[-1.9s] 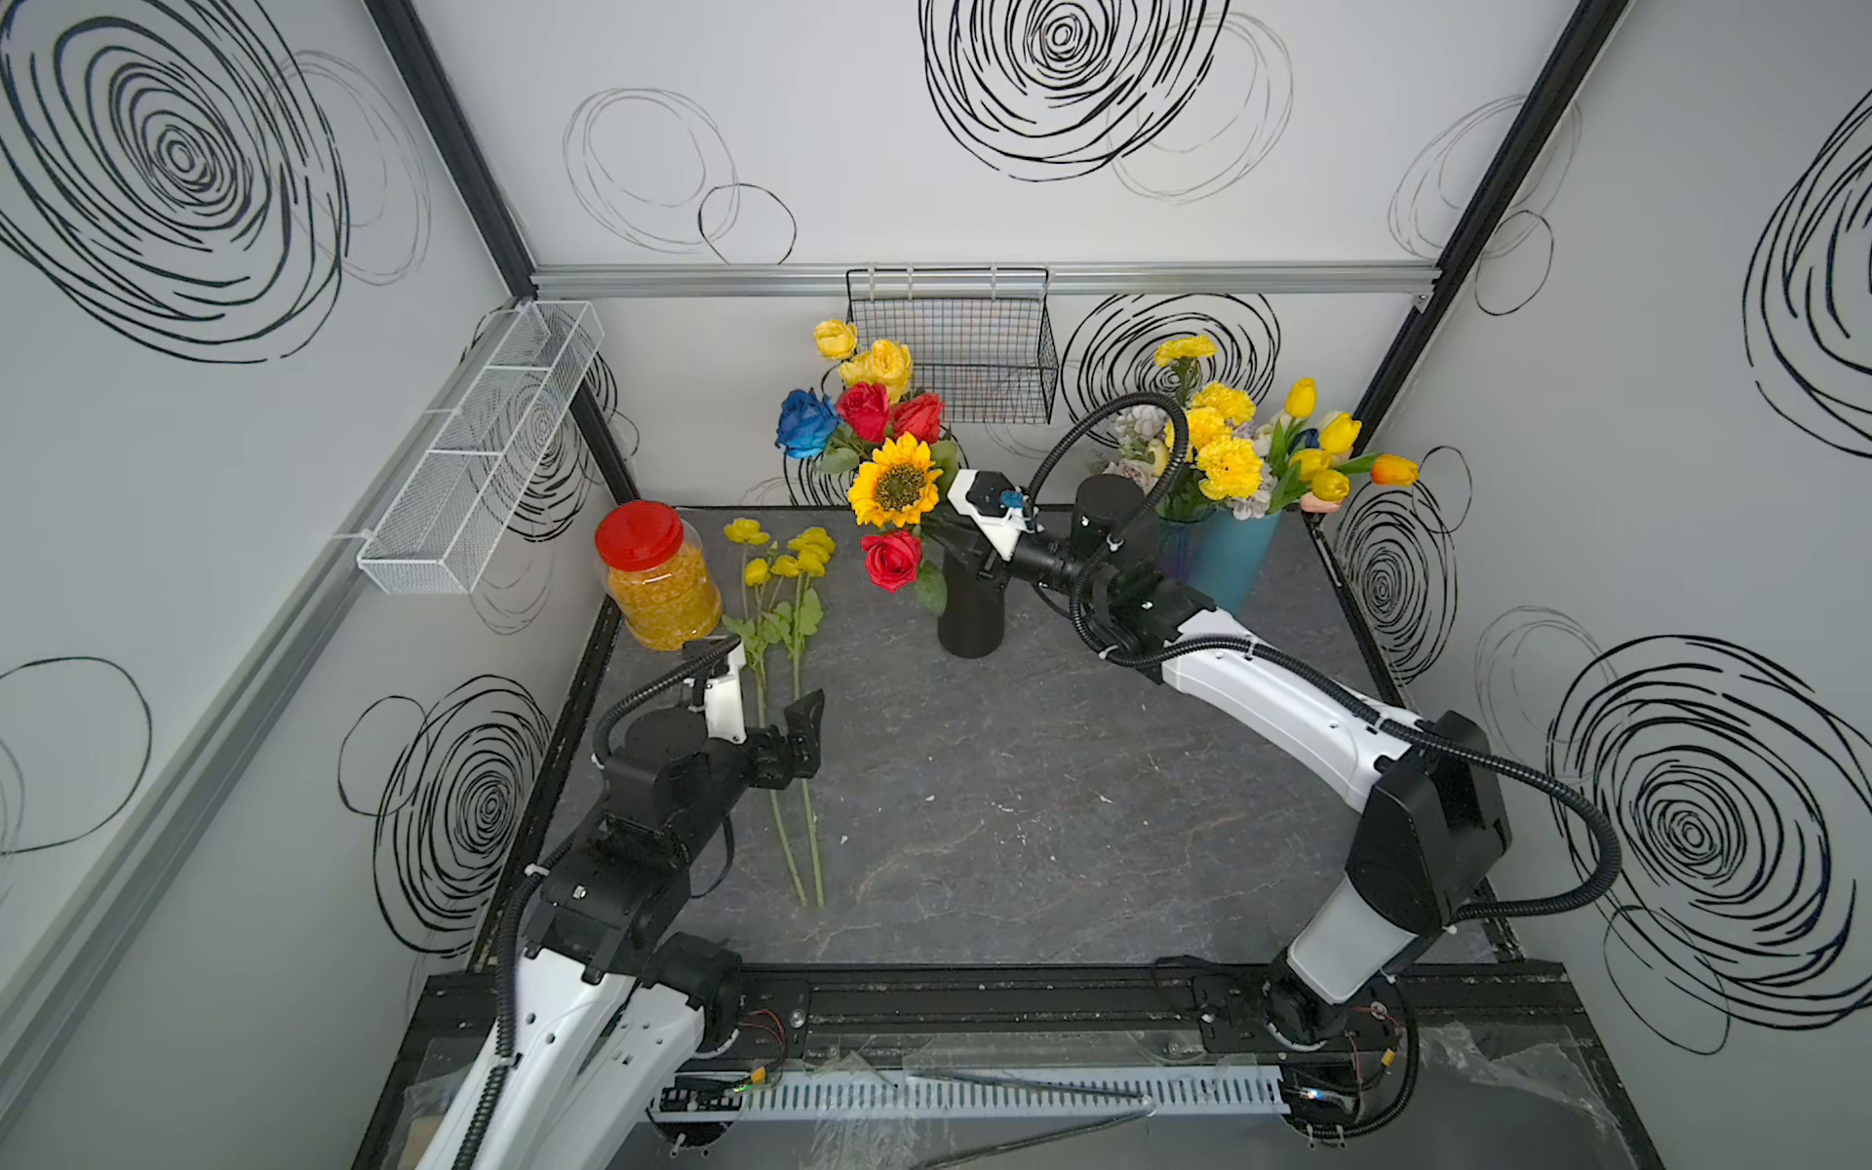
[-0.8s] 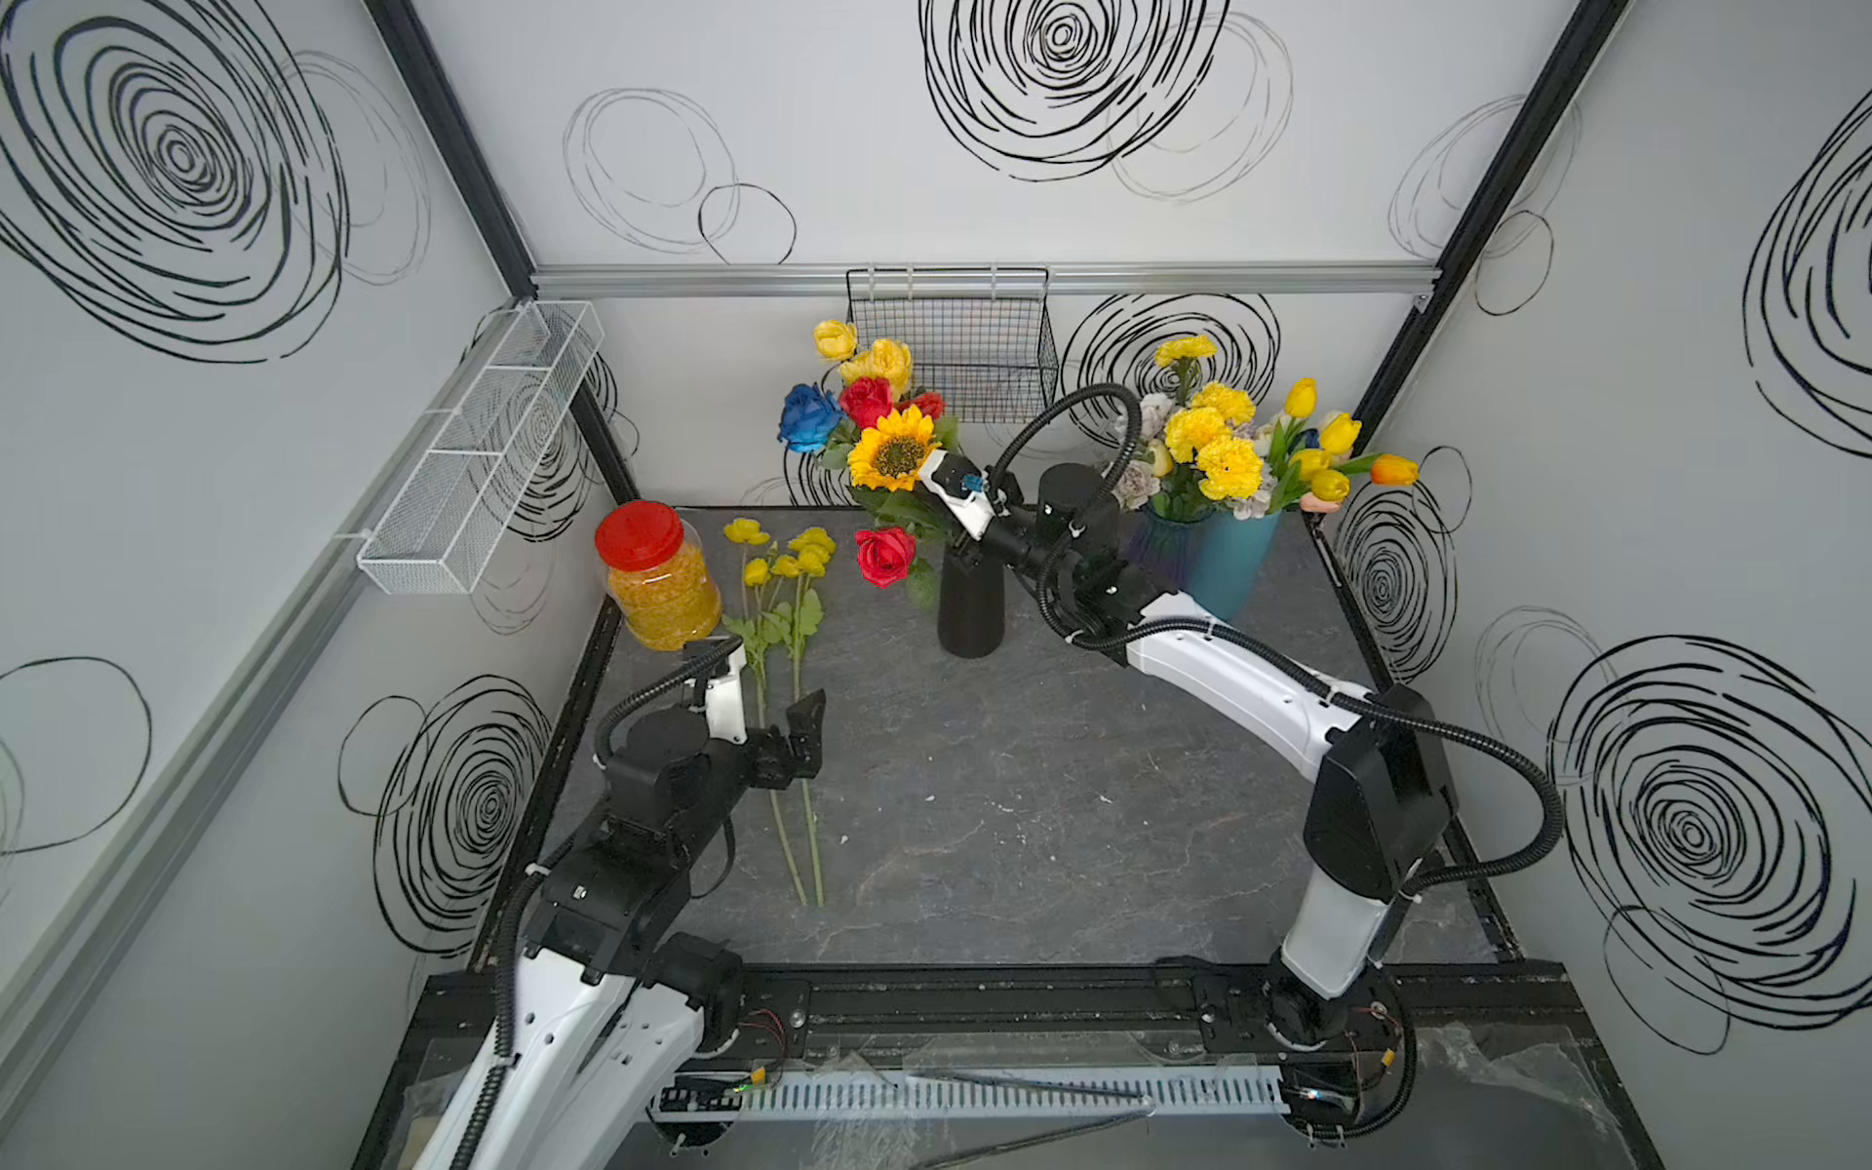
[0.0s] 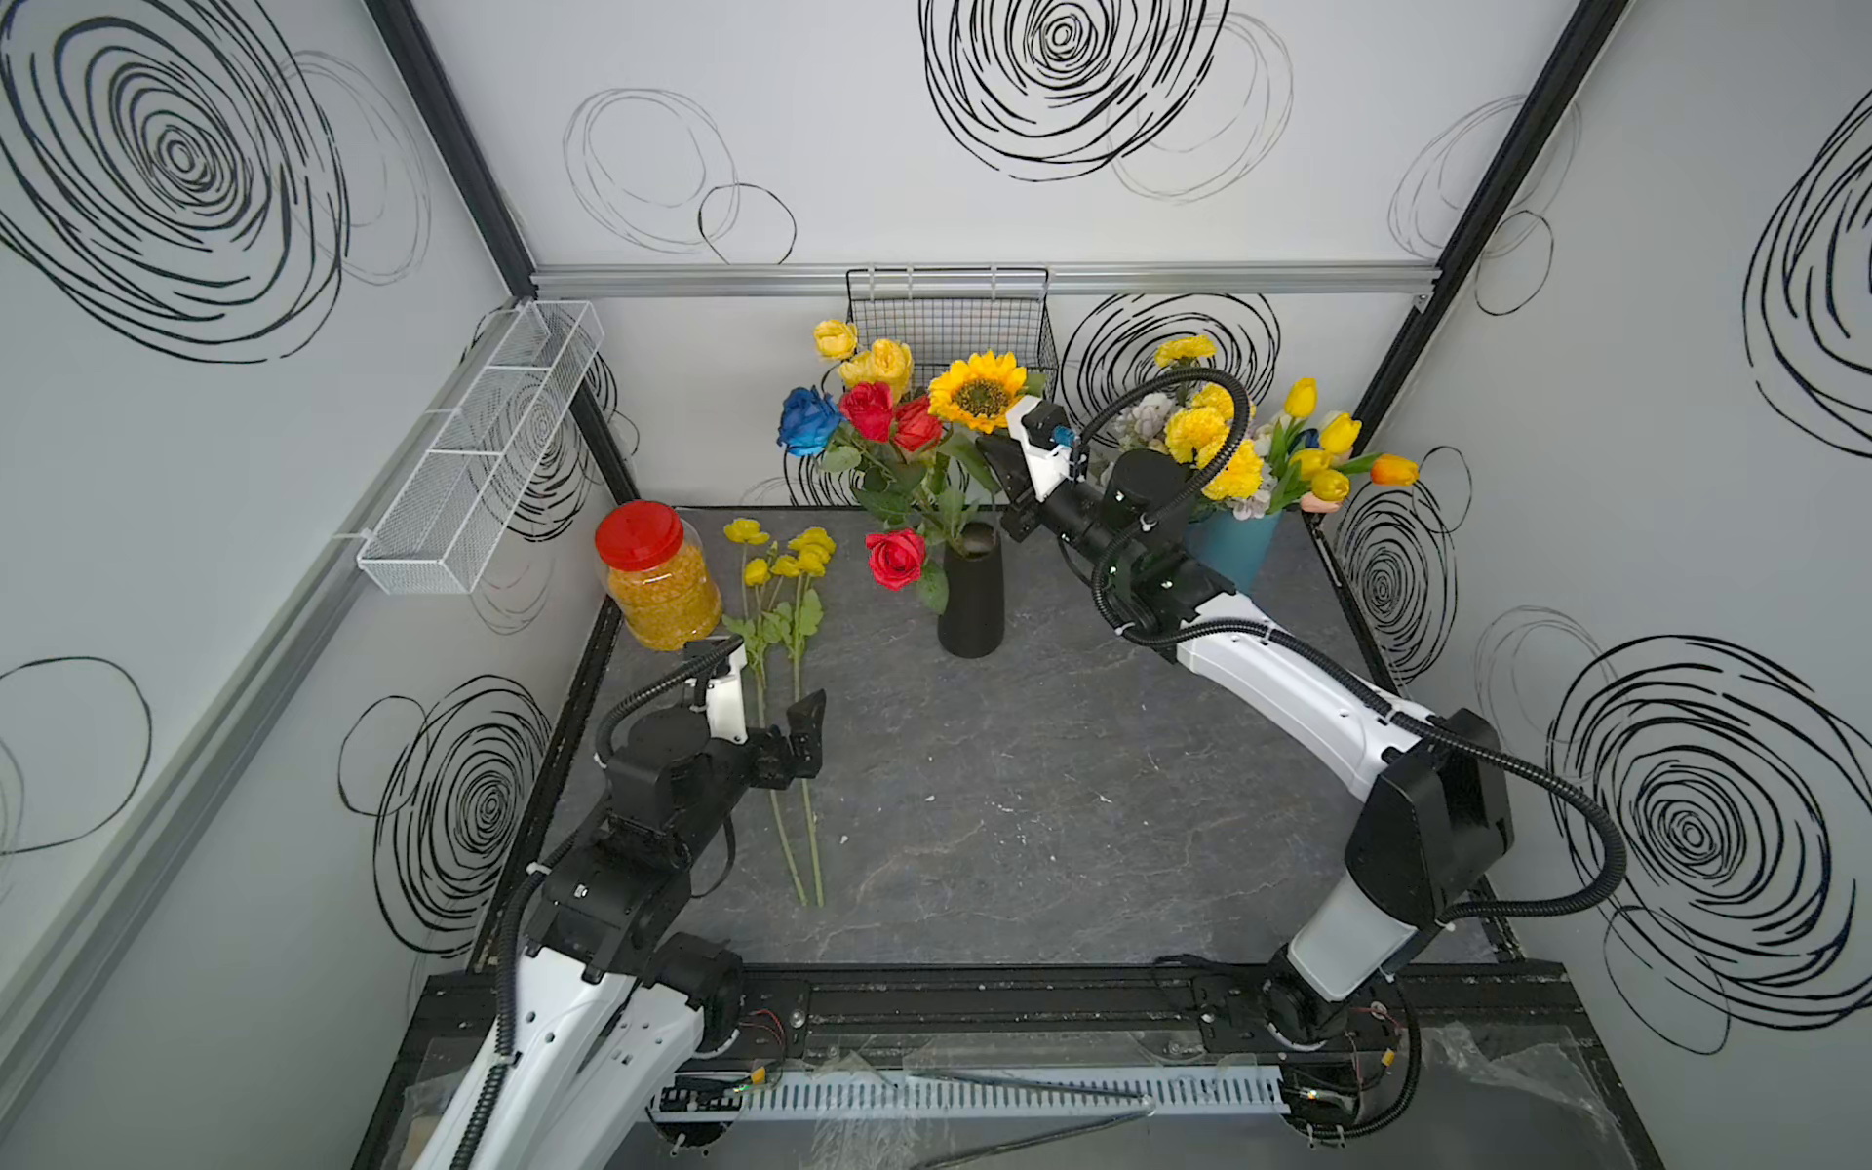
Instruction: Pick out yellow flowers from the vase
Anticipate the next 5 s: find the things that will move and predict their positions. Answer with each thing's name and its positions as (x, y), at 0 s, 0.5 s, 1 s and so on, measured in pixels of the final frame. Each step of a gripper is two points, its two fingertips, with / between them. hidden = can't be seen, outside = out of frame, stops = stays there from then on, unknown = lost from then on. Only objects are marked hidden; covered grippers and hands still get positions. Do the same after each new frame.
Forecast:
yellow sunflower: (980, 418) (1000, 383) (1068, 322) (1213, 344) (1258, 481) (1133, 611) (1110, 630) (1095, 641) (1086, 631) (984, 562) (729, 520)
left gripper: (825, 690)/(790, 705) (828, 693)/(793, 708) (831, 693)/(793, 708) (831, 693)/(787, 716) (885, 715)/(820, 676) (1036, 798)/(985, 738) (1043, 796)/(1010, 757) (1039, 786)/(1023, 771) (1024, 769)/(1016, 763) (948, 718)/(939, 713) (770, 662)/(759, 660)
right gripper: (977, 445)/(986, 439) (992, 401)/(1000, 395) (1053, 342)/(1065, 336) (1173, 367)/(1188, 358) (1214, 513)/(1229, 504) (1121, 622)/(1133, 613) (1101, 640)/(1111, 631) (1086, 652)/(1095, 643) (1089, 653)/(1112, 640) (1111, 674)/(1153, 634) (1104, 664)/(1157, 628)

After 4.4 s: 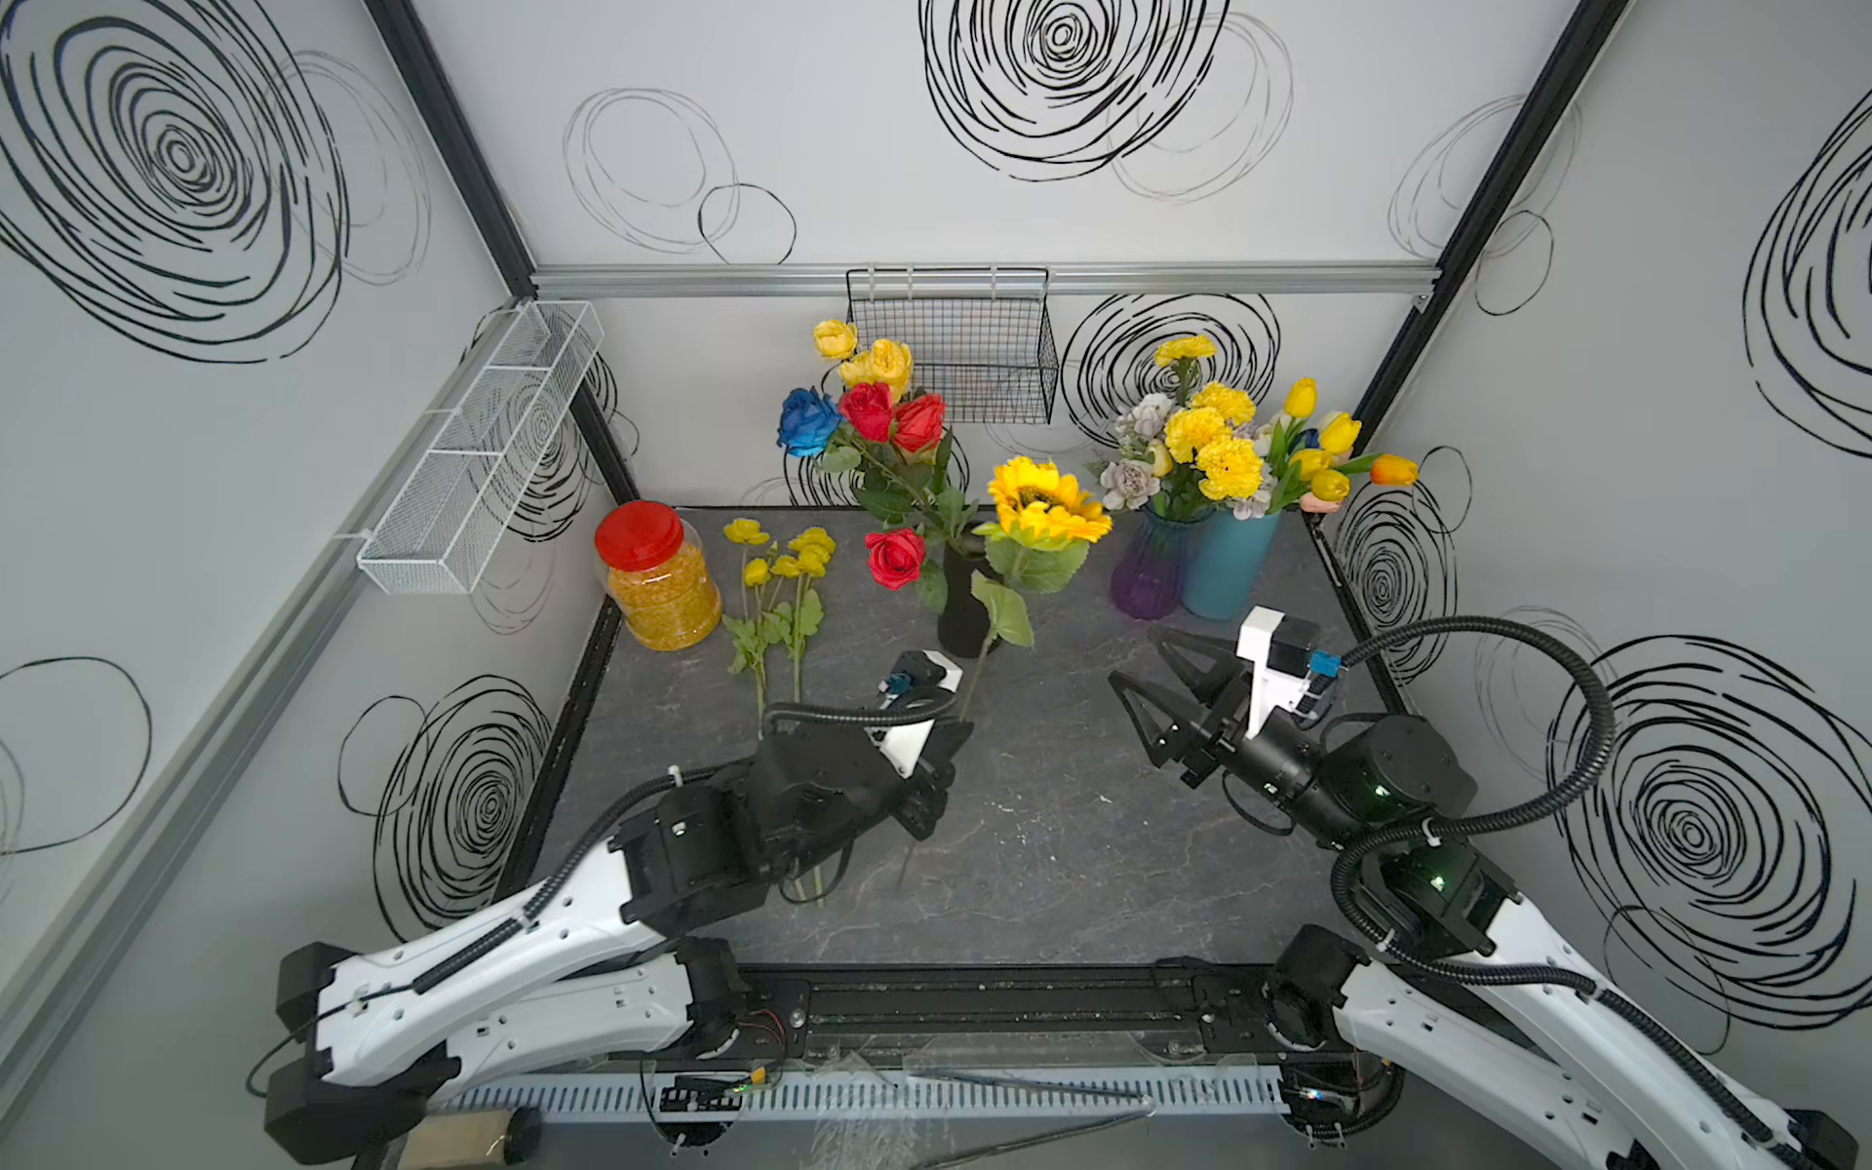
yellow sunflower: (1018, 567) (763, 526) (746, 556) (760, 620) stops
left gripper: (971, 725)/(962, 720) (793, 669)/(783, 667) (763, 661)/(752, 661) (781, 684)/(769, 684) (781, 690)/(760, 690) (782, 683)/(745, 684) (790, 669)/(745, 675) (804, 678)/(763, 693) stops
right gripper: (1112, 676)/(1152, 635) (1105, 665)/(1157, 628) (1112, 664)/(1167, 626) (1106, 676)/(1164, 641) (1112, 673)/(1176, 638) (1102, 654)/(1169, 629) (1062, 590)/(1123, 568) (1000, 493)/(1043, 465) (968, 503)/(1009, 462) (942, 500)/(980, 480) (933, 486)/(968, 477)

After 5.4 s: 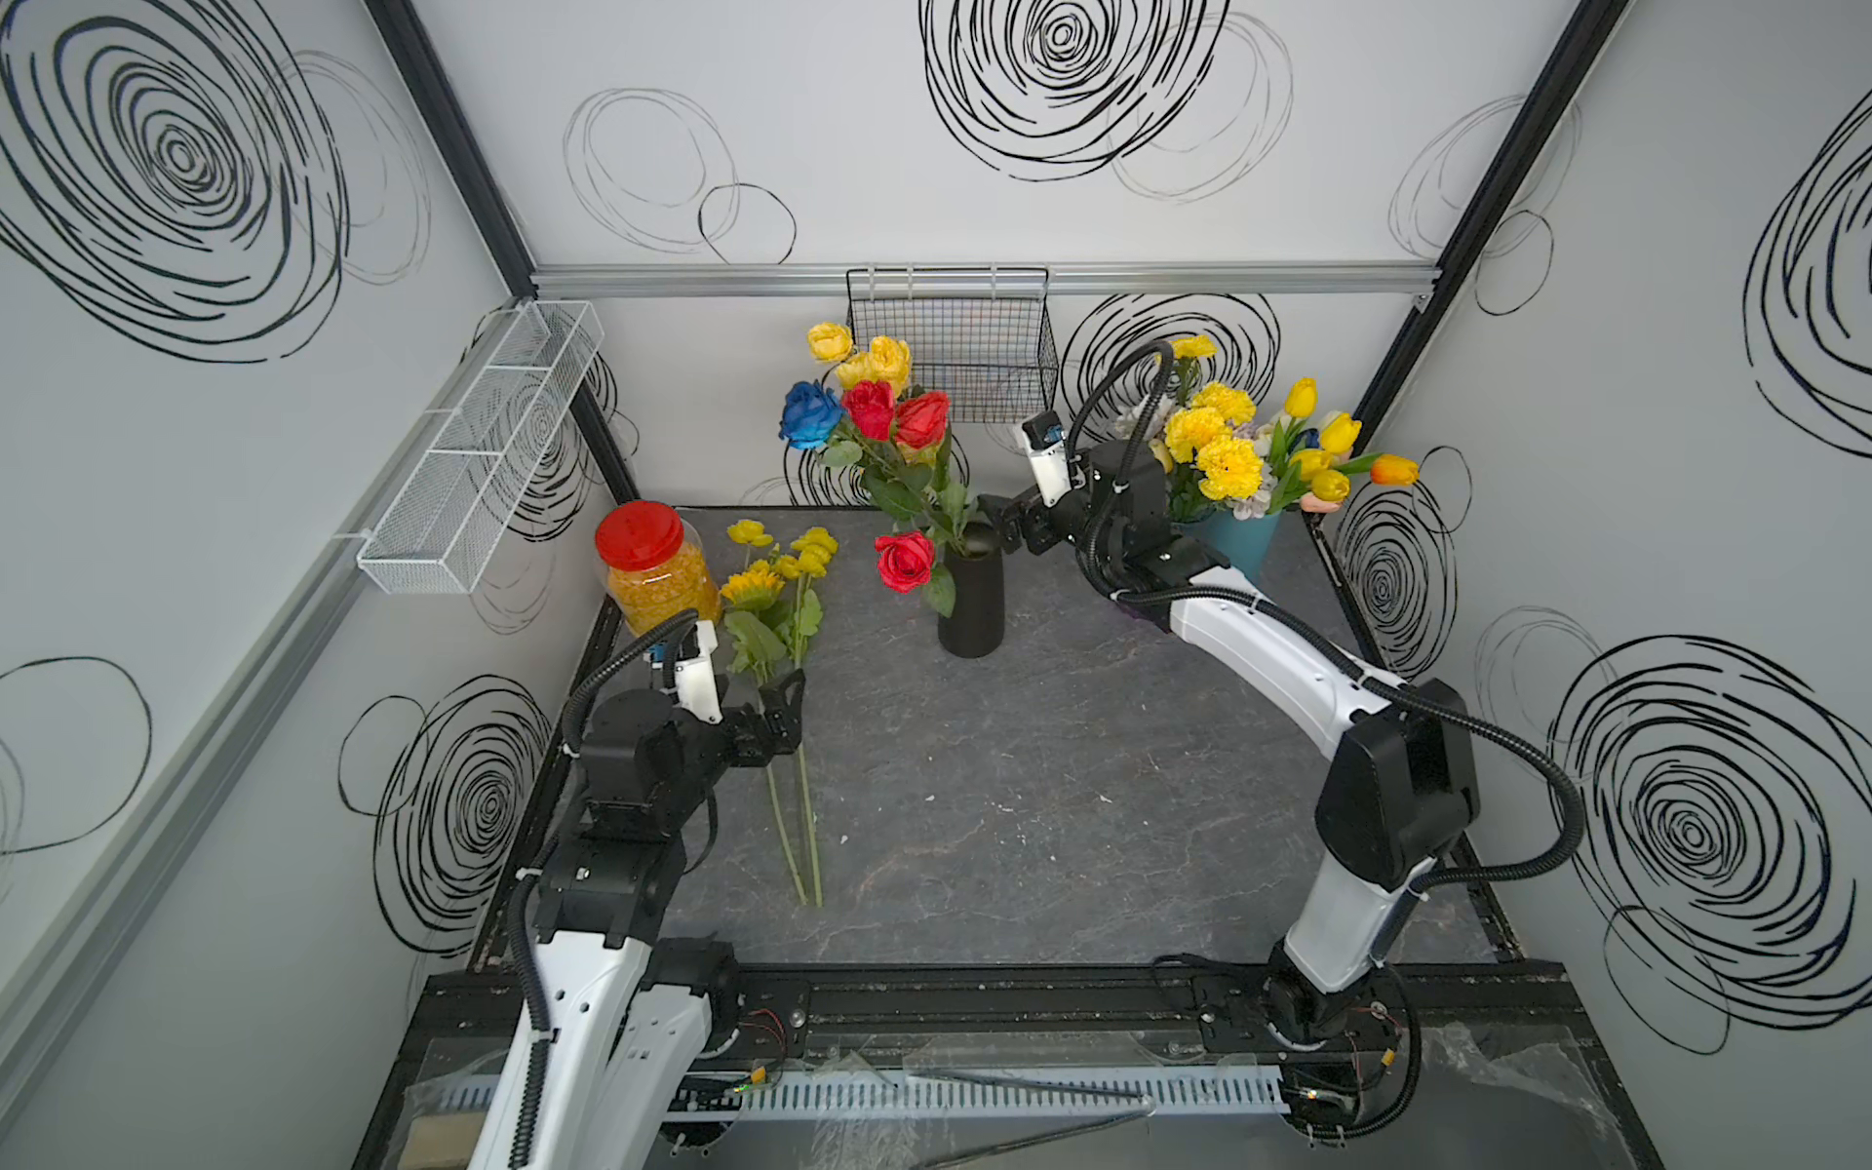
right gripper: (977, 503)/(1009, 497) (965, 591)/(983, 562) (997, 603)/(1009, 576) (981, 564)/(996, 545) (966, 539)/(983, 523) (958, 535)/(973, 517) (967, 531)/(983, 512) (975, 527)/(992, 507) (973, 524)/(991, 506) (957, 528)/(977, 511) (950, 519)/(969, 504)

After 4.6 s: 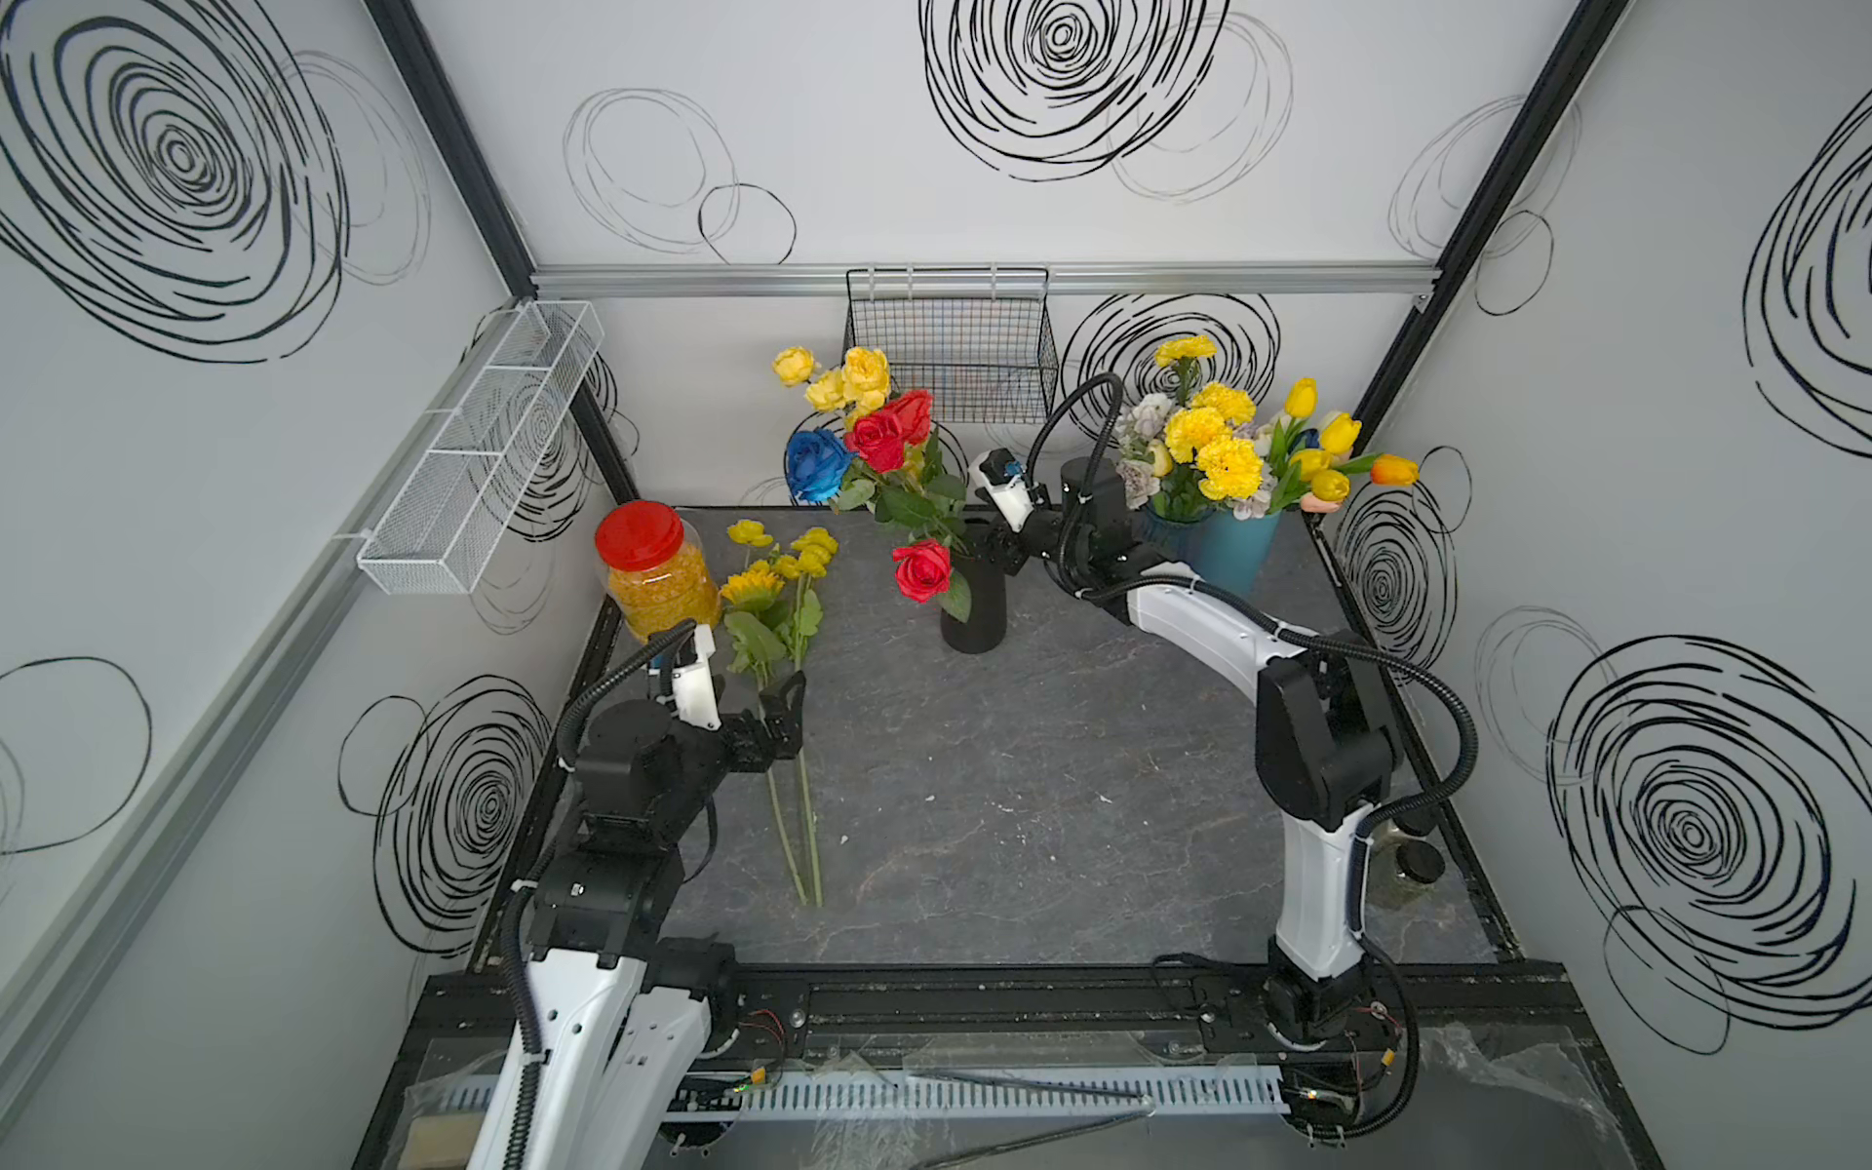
yellow rose spray: (863, 412) (873, 404) (892, 401) (917, 393) (941, 373) (924, 391) (905, 404) (883, 412) stops
red rose: (918, 436) (929, 430) (951, 418) (997, 411) (1031, 427) (1015, 427) (1009, 425) (1015, 421) (1060, 449) (1081, 465) (1101, 482)
right gripper: (954, 529)/(974, 512) (949, 517)/(968, 501) (955, 508)/(970, 495) (969, 500)/(981, 491) (980, 495)/(992, 486) (978, 500)/(993, 488) (982, 504)/(1000, 488) (992, 506)/(1012, 486) (1003, 520)/(1023, 497) (1012, 537)/(1031, 512) (1022, 555)/(1040, 526)

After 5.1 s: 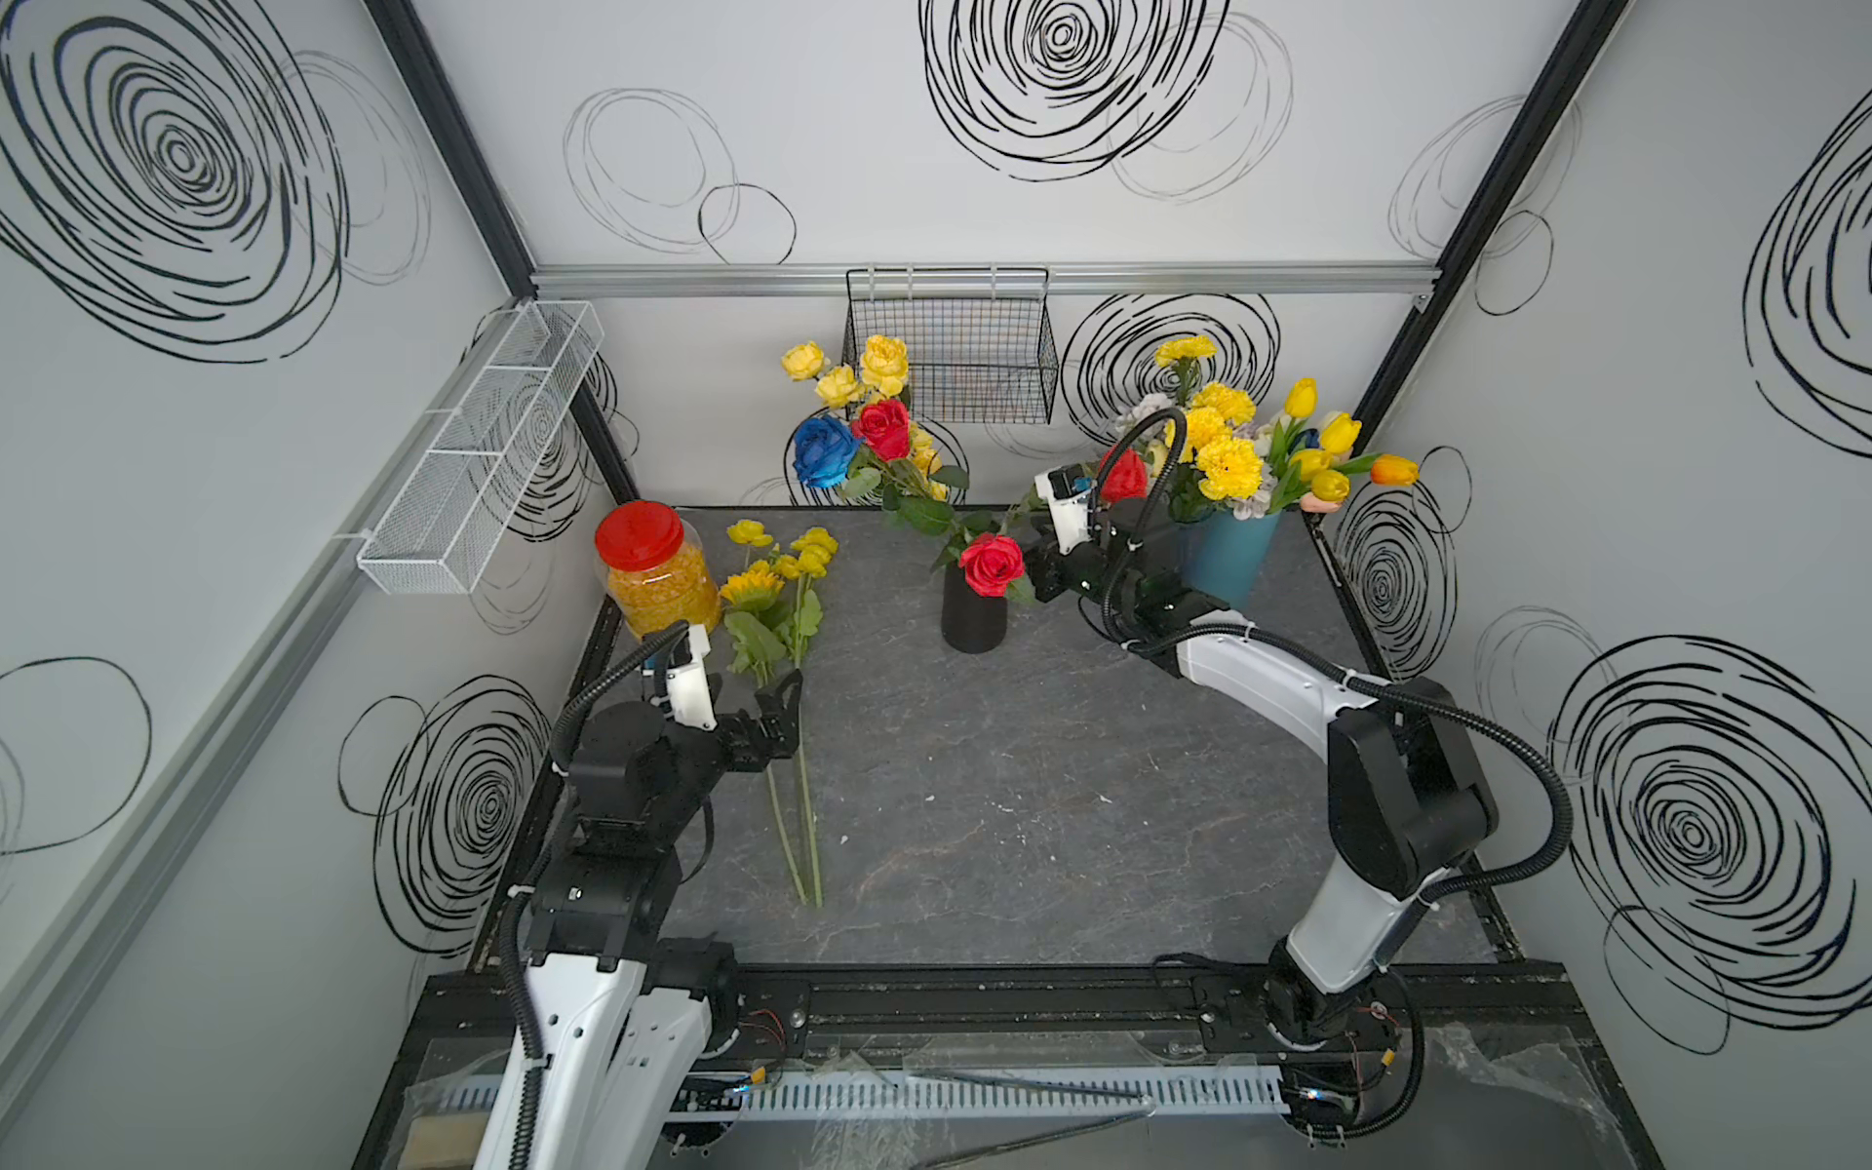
yellow rose spray: (883, 412) (883, 412) (883, 412) (883, 412) (883, 412) (885, 411) (893, 406) (900, 402) (912, 394) (924, 377) (956, 342)
right gripper: (1024, 559)/(1041, 529) (1024, 567)/(1038, 535) (1003, 518)/(1024, 488) (965, 483)/(988, 459) (946, 496)/(966, 470) (930, 491)/(948, 470) (940, 487)/(952, 476) (947, 481)/(958, 470) (956, 472)/(965, 463) (954, 462)/(962, 453) (965, 442)/(974, 433)

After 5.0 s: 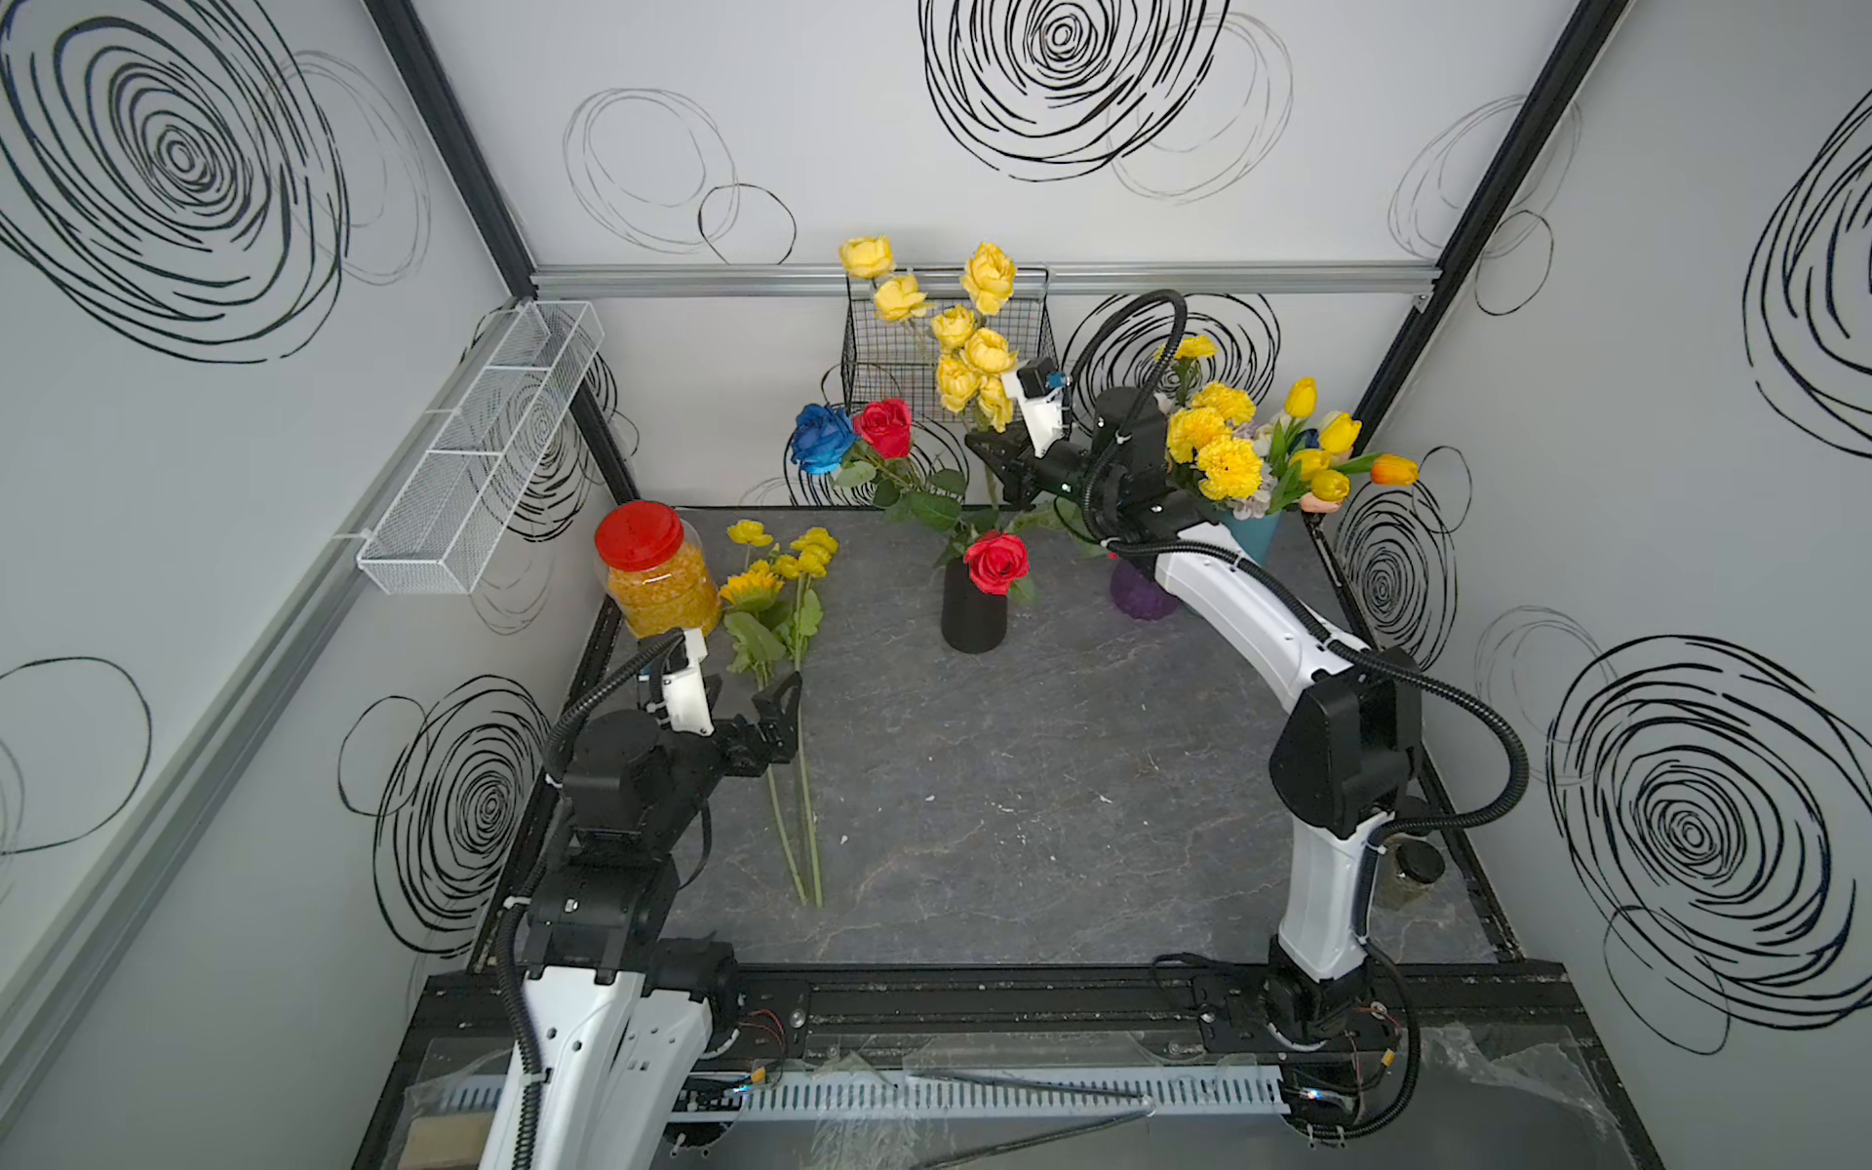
yellow rose spray: (956, 342) (980, 292) (1053, 221) (1207, 212) (1290, 371) (1209, 543) (1140, 598) (1098, 595) (942, 536) (714, 491) (781, 579)
left gripper: (799, 673)/(758, 690) (799, 673)/(758, 690) (799, 673)/(758, 690) (816, 676)/(772, 697) (940, 742)/(877, 718) (1082, 796)/(1017, 741) (1128, 800)/(1087, 764) (1087, 787)/(1068, 774) (966, 722)/(949, 717) (789, 654)/(774, 654) (813, 676)/(796, 676)
right gripper: (965, 442)/(974, 433) (974, 404)/(986, 398) (1026, 341)/(1038, 335) (1124, 340)/(1138, 333) (1193, 504)/(1208, 497) (1151, 675)/(1164, 667) (1103, 733)/(1115, 725) (1074, 739)/(1088, 728) (1069, 721)/(1116, 662) (1098, 704)/(1162, 653) (1106, 702)/(1176, 655)

